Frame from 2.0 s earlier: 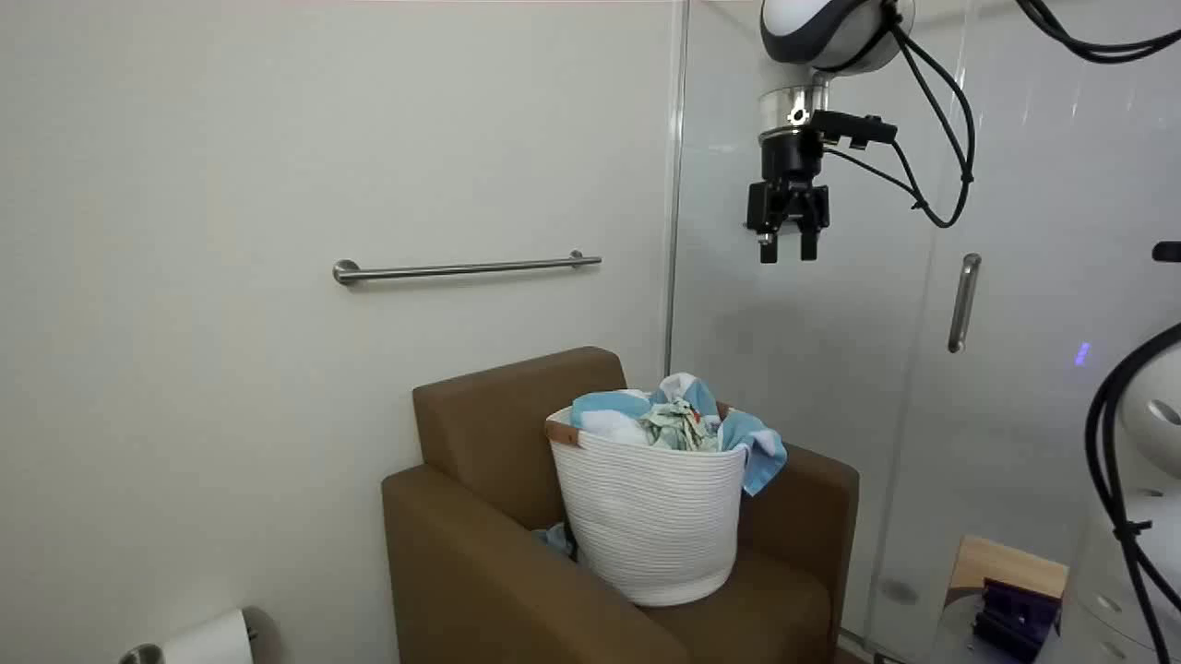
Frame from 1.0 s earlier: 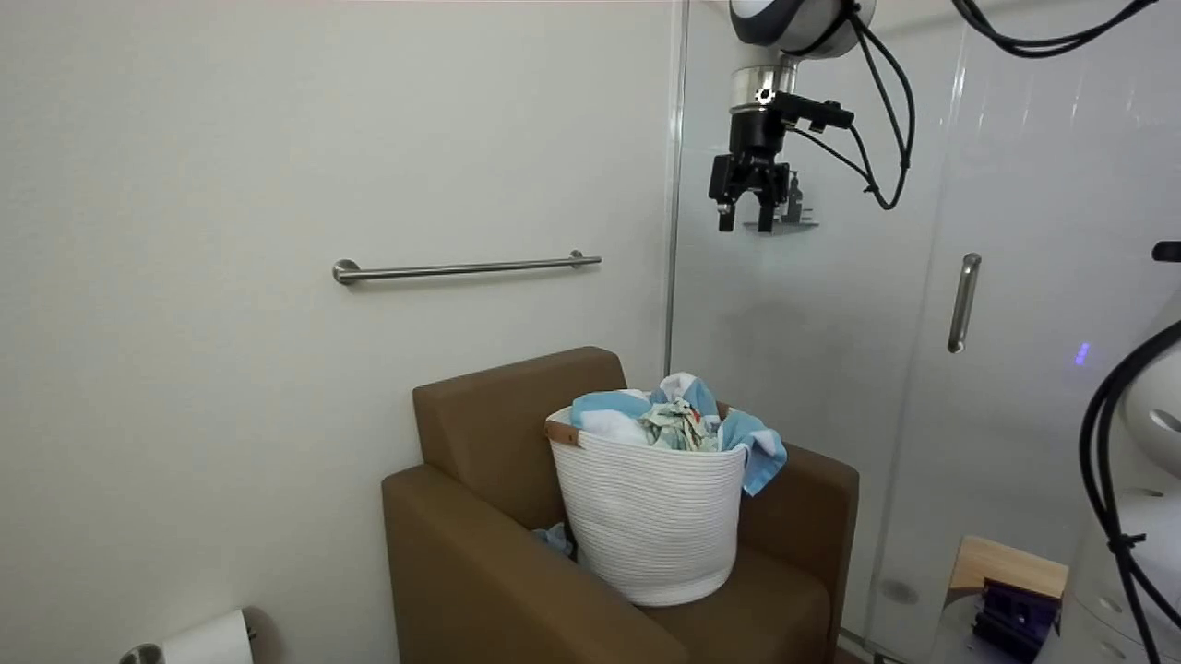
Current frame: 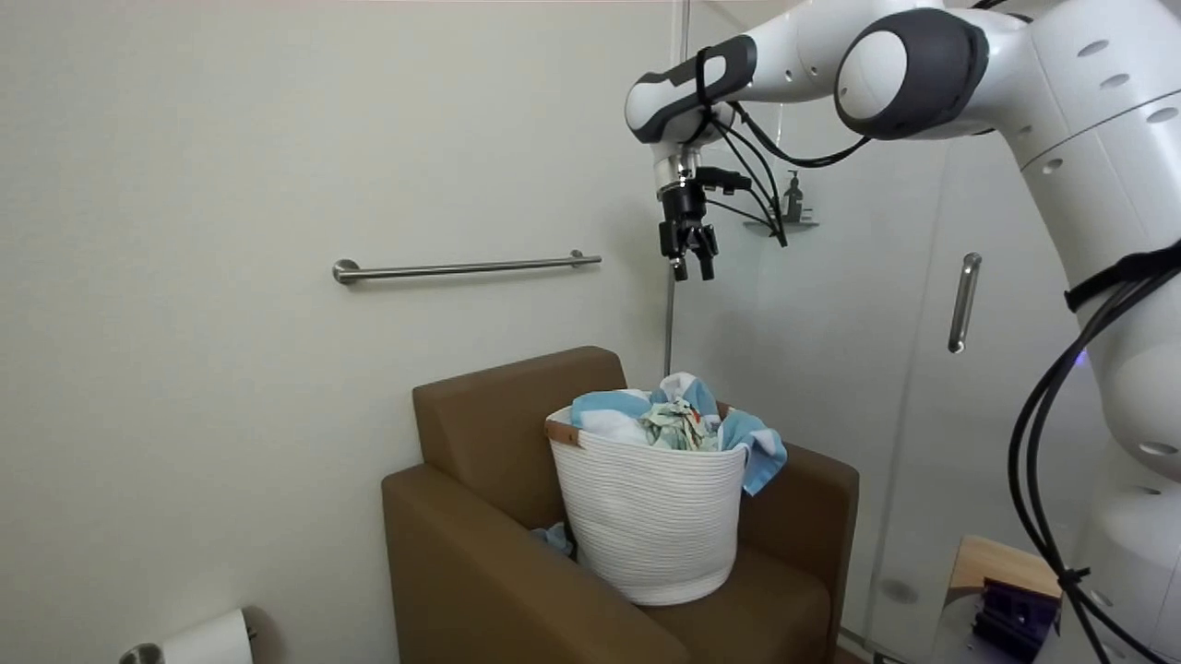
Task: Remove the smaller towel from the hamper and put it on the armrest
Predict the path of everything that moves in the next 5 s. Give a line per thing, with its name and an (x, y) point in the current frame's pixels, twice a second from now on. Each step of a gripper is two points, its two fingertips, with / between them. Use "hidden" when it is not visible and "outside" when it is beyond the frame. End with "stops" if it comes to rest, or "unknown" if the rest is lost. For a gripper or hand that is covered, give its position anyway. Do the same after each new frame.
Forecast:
gripper: (710, 280)/(684, 281) (709, 278)/(683, 280) (718, 329)/(695, 332) (749, 373)/(732, 377) (763, 377)/(748, 382) (719, 391)/(707, 403) (681, 411)/(673, 431) (674, 404)/(675, 427) (657, 371)/(666, 394) (624, 335)/(635, 350) (627, 334)/(633, 343)

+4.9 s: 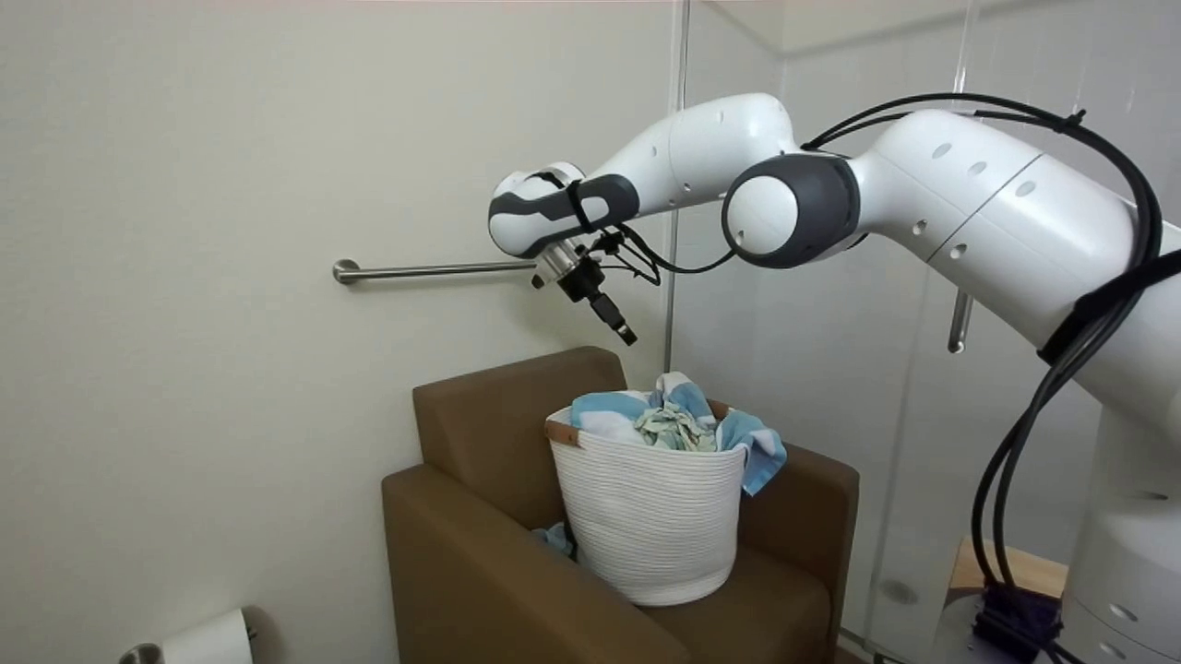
small pale green patterned towel: (674, 432) (674, 432) (674, 432) (674, 433) (670, 433) (659, 430) (647, 427) (621, 421) (595, 408) (564, 395) (560, 416)
gripper: (627, 333)/(633, 342) (627, 334)/(634, 344) (635, 355)/(643, 368) (652, 408)/(668, 415) (655, 423)/(670, 428) (660, 432)/(666, 434) (650, 433)/(653, 434) (585, 417)/(587, 419) (544, 383)/(545, 385) (523, 353)/(524, 356) (512, 362)/(513, 365)

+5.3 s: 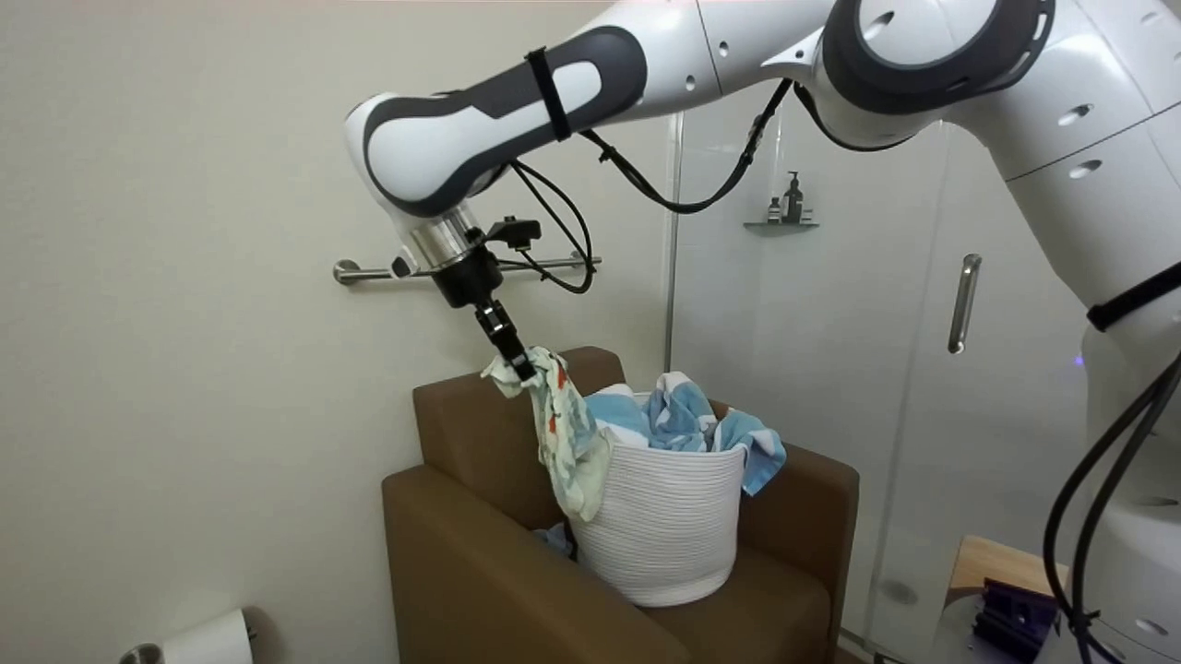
small pale green patterned towel: (563, 435) (564, 471) (554, 477) (542, 478) (515, 470) (485, 481) (520, 446) (538, 429) (546, 405) (547, 392) (556, 422)
gripper: (527, 371)/(529, 375) (523, 430)/(527, 433) (500, 454)/(505, 456) (477, 457)/(484, 458) (449, 419)/(455, 422) (468, 315)/(471, 318) (507, 300)/(507, 303) (540, 286)/(537, 288) (560, 262)/(554, 263) (549, 271)/(543, 272) (557, 317)/(550, 319)

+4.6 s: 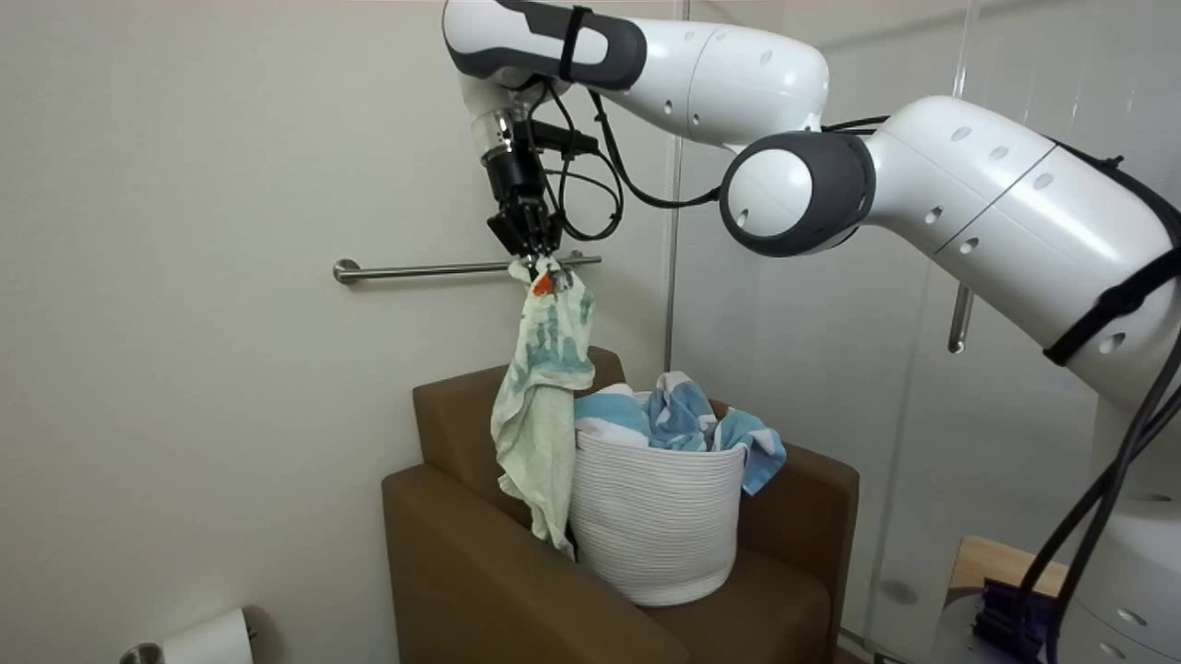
small pale green patterned towel: (543, 400) (559, 428) (560, 454) (568, 484) (585, 506) (589, 514) (575, 501) (563, 485) (561, 492) (548, 512) (528, 536)
gripper: (549, 281)/(542, 282) (560, 319)/(553, 321) (557, 347)/(550, 349) (560, 409)/(554, 412) (568, 451)/(564, 457) (585, 450)/(585, 456) (549, 417)/(551, 420) (541, 408)/(545, 408) (526, 444)/(532, 442) (523, 452)/(529, 450) (476, 533)/(482, 529)

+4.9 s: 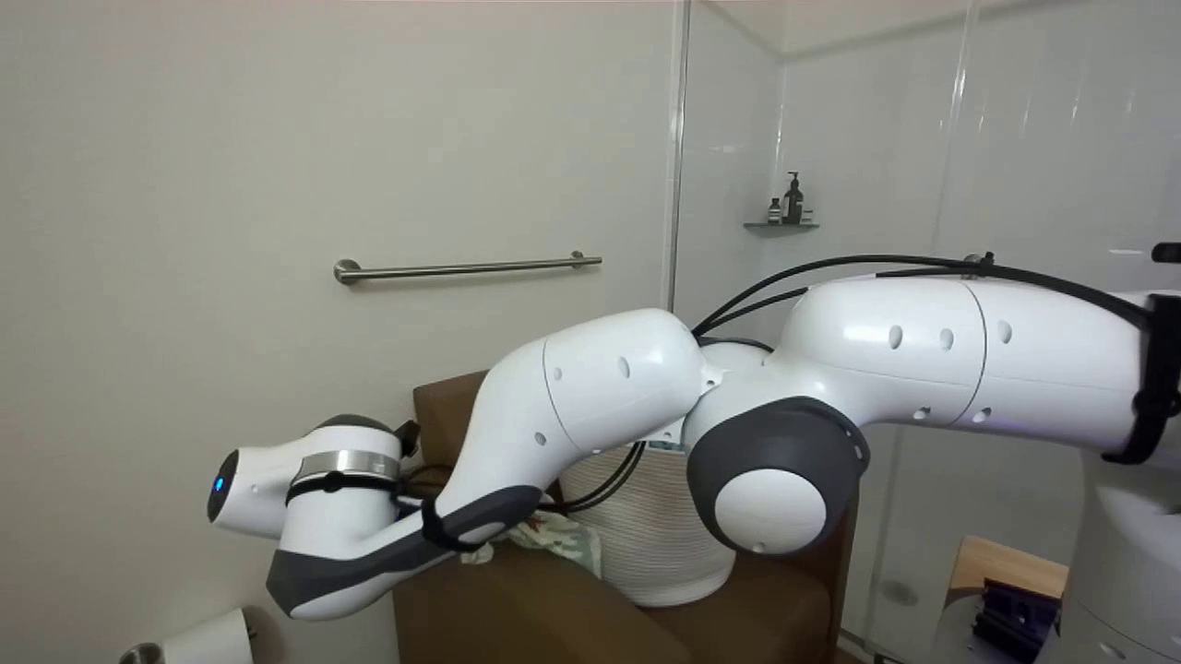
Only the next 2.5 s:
small pale green patterned towel: (531, 533) (508, 552) (495, 561) stops
gripper: (482, 524)/(489, 520) (441, 564)/(448, 558) (407, 592)/(424, 570) (388, 608)/(423, 558) (359, 579)/(405, 526) (351, 515)/(404, 470)

